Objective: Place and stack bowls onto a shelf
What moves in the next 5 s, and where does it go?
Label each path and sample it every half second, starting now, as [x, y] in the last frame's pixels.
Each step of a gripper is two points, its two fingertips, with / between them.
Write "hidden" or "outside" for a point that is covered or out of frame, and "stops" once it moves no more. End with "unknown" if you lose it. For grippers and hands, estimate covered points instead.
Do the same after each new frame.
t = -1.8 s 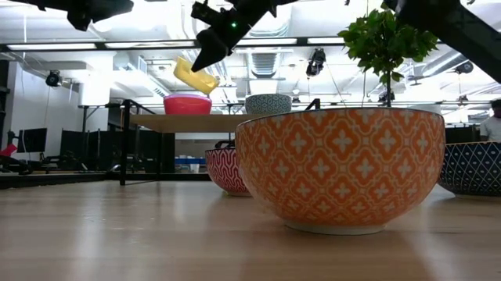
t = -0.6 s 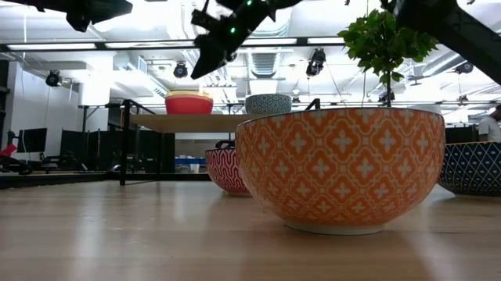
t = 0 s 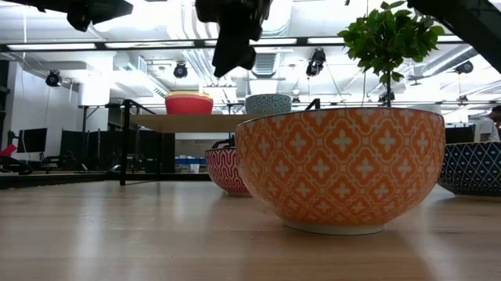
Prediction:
red and white patterned bowl: [246, 171] [246, 171] [246, 171] [249, 171] [239, 149] [249, 88] [266, 76] [269, 84] [268, 89] [268, 91] [268, 93]
robot's right gripper: [213, 67]/[214, 75] [226, 97]/[231, 105] [246, 151]/[251, 153] [242, 169]/[243, 169] [231, 143]/[231, 143] [228, 43]/[228, 43] [261, 74]/[261, 74] [262, 80]/[262, 80] [259, 81]/[261, 81] [242, 62]/[244, 63] [233, 86]/[233, 86]

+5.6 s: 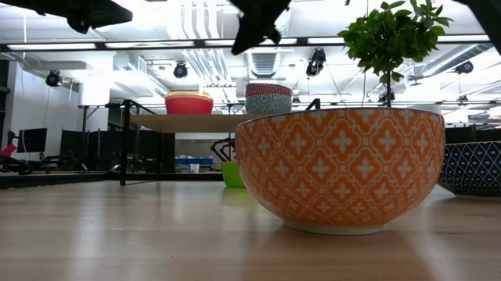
robot's left gripper: [133, 19]/[134, 17] outside [200, 0]/outside [233, 59]/[235, 58] [250, 84]/[252, 84] [249, 88]/[250, 88] [256, 67]/[257, 66] [228, 51]/[228, 50] [233, 104]/[233, 103] [244, 155]/[245, 158] [241, 170]/[243, 174]
robot's right gripper: [232, 51]/[232, 51] [257, 13]/[257, 13] [298, 23]/[298, 23] [311, 32]/[310, 32] [310, 33]/[310, 33] [310, 33]/[310, 33] [312, 36]/[312, 36] [314, 41]/[313, 41] [313, 44]/[313, 44] [317, 55]/[317, 55] [318, 56]/[318, 56]

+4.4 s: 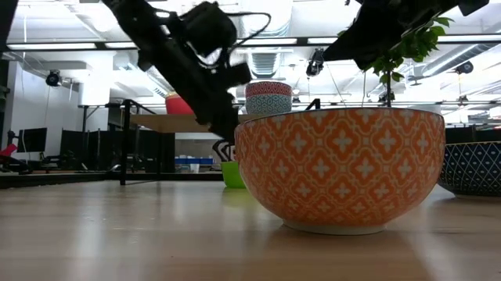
green plastic bowl: [245, 174] [244, 174] [236, 175] [213, 102] [191, 47] [183, 65] [188, 87] [188, 97] stops
robot's left gripper: [248, 147]/[249, 149] [242, 167]/[244, 173] [244, 175]/[244, 176] [211, 103]/[211, 103] [189, 25]/[189, 25] [184, 64]/[184, 64] [192, 86]/[192, 86] [195, 81]/[195, 81] [205, 64]/[205, 63] [201, 69]/[201, 68] [194, 31]/[193, 29]
robot's right gripper: [317, 55]/[317, 55] [318, 56]/[318, 56] [318, 56]/[318, 56] [319, 58]/[319, 58] [319, 58]/[319, 58] [319, 58]/[319, 58] [319, 58]/[319, 58] [319, 58]/[319, 58] [318, 57]/[318, 57] [319, 55]/[319, 56] [310, 15]/[309, 15]

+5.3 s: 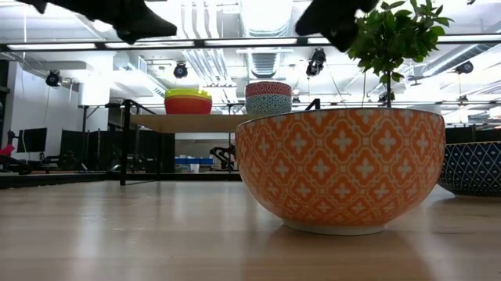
orange patterned bowl: [340, 169] [340, 169] [340, 169] [326, 168] [292, 116] [250, 30] [250, 42] [257, 61] [262, 69] [264, 75] [267, 81]
robot's left gripper: [176, 31]/[176, 30] [162, 22]/[162, 20] [163, 22]/[162, 21] [164, 23]/[164, 21] [165, 22]/[165, 20] stops
robot's right gripper: [289, 30]/[289, 30] [258, 66]/[258, 66] [268, 89]/[271, 100] [282, 169]/[284, 174] [272, 141]/[272, 142] [248, 48]/[248, 49] [262, 44]/[262, 45] [272, 65]/[272, 65] [278, 75]/[278, 75] [277, 73]/[283, 74] [266, 71]/[269, 72]

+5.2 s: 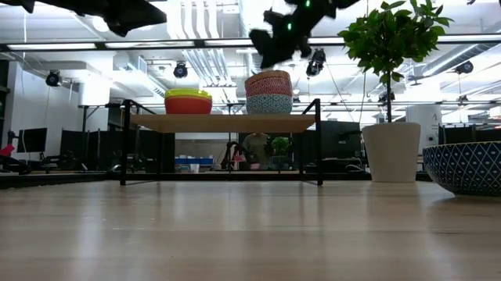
navy patterned bowl with yellow interior: [481, 169] [481, 169] [481, 169] [481, 169] [481, 169] [481, 169] [435, 166] [312, 87] [295, 91] [282, 89] [268, 94]
robot's left gripper: [166, 19]/[166, 17] [173, 29]/[172, 25] [197, 11]/[196, 7] [210, 20]/[209, 16] [211, 23]/[210, 20] [211, 24]/[210, 20] [211, 25]/[210, 21] [230, 53]/[232, 43] [257, 69]/[267, 61] [257, 78]/[266, 72] [255, 86]/[255, 86]
robot's right gripper: [261, 65]/[262, 65] [248, 17]/[248, 17] [310, 23]/[310, 23] [379, 39]/[377, 42] [433, 115]/[420, 117] [450, 165]/[438, 162] [403, 156]/[403, 156] [317, 79]/[317, 79] [307, 84]/[307, 83] [294, 75]/[294, 74] [279, 74]/[283, 72]

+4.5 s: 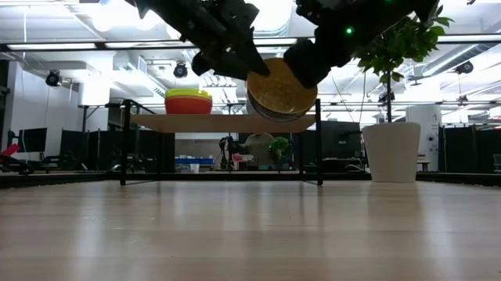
navy patterned bowl with yellow interior: [282, 89] [268, 94] [246, 108] [200, 50] [181, 56] [226, 38] [248, 54] [254, 76] [258, 79] [262, 79] [266, 76]
robot's left gripper: [257, 78]/[266, 72] [255, 86]/[255, 86] [234, 107]/[234, 107] [197, 63]/[197, 63] [172, 59]/[172, 59] [218, 48]/[218, 48] [241, 59]/[241, 59] [245, 69]/[247, 67] [246, 66]/[249, 63] [240, 76]/[242, 74] [242, 81]/[243, 80]
robot's right gripper: [294, 75]/[294, 74] [279, 74]/[283, 72] [272, 78]/[281, 77] [301, 65]/[308, 65] [305, 66]/[313, 66] [306, 67]/[313, 66] [310, 73]/[317, 72] [310, 73]/[317, 72] stops

